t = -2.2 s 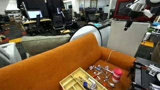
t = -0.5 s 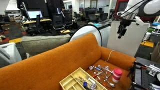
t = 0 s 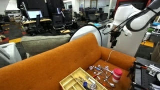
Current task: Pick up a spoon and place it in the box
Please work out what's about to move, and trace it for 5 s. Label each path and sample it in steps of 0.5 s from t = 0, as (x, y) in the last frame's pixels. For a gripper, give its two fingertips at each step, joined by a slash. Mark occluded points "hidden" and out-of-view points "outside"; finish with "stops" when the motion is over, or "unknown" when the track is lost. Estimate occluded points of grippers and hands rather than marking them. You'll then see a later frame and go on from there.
gripper: (110, 42)/(111, 47) (107, 45)/(107, 50) (107, 45)/(107, 50) (105, 54)/(105, 59) (103, 60)/(103, 65) (103, 60)/(103, 65) (102, 65)/(101, 70) (99, 68)/(98, 73) (98, 69)/(97, 73) (99, 69)/(97, 74) (98, 70)/(96, 74)

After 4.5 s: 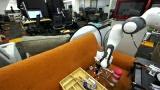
gripper: (99, 69)/(97, 74) (98, 70)/(96, 74) (98, 70)/(96, 73) (100, 70)/(97, 74) (99, 70)/(96, 73) (99, 71)/(97, 73) (99, 72)/(98, 73) (97, 72)/(97, 73) (98, 72)/(97, 72) (98, 72)/(98, 73) (97, 69)/(97, 69)

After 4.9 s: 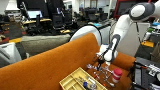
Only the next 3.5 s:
large metal spoon: (95, 68) (90, 71) (86, 74) (84, 77) (83, 78) (83, 80) stops
gripper: (98, 70)/(98, 70) (93, 68)/(93, 69) (89, 75)/(89, 75) (88, 79)/(88, 79) (88, 79)/(88, 80) (89, 72)/(87, 75) (94, 66)/(91, 69) (98, 64)/(95, 67)

